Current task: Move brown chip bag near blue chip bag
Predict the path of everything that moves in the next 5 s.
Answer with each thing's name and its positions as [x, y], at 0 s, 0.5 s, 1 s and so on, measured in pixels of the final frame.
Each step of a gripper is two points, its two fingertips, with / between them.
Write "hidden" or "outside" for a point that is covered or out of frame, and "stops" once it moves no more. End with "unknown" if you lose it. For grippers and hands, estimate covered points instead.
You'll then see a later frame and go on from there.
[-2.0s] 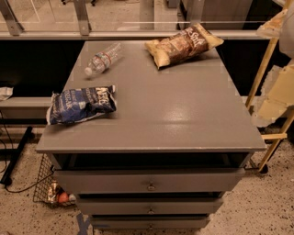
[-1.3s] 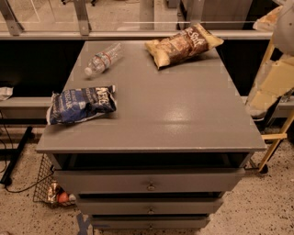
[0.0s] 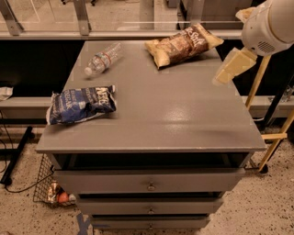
robot gripper: [215, 83]/[237, 15] [199, 78]/[217, 14] [183, 78]/[200, 20] [168, 77]/[186, 25] [156, 74]/[177, 28] [151, 70]/[173, 28] [150, 68]/[171, 28] [154, 69]/[174, 31] [156, 69]/[175, 33] [159, 57]/[169, 38] [158, 48]/[164, 38]

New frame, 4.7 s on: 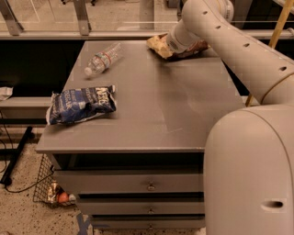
brown chip bag: [183, 43] [179, 40] [175, 39] [168, 43] [161, 51] [156, 56] [155, 58] [149, 63] [141, 71] [136, 77] [135, 80]
robot gripper: [160, 53]/[167, 40] [157, 46]/[162, 37] [160, 37]/[164, 31] [160, 33]/[164, 26] [151, 35]/[154, 28] [145, 37]/[148, 29] [143, 39]/[146, 31] [136, 44]/[139, 37] [123, 56]/[126, 48] [115, 65]/[119, 57] [113, 72]/[116, 64]

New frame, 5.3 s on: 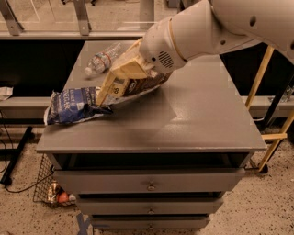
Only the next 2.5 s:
brown chip bag: [134, 80] [138, 86] [152, 101] stops
robot gripper: [111, 72]/[114, 63] [108, 78]/[117, 57] [104, 99]/[126, 40] [106, 100]/[128, 40] [136, 99]/[157, 40] [163, 98]/[185, 41]

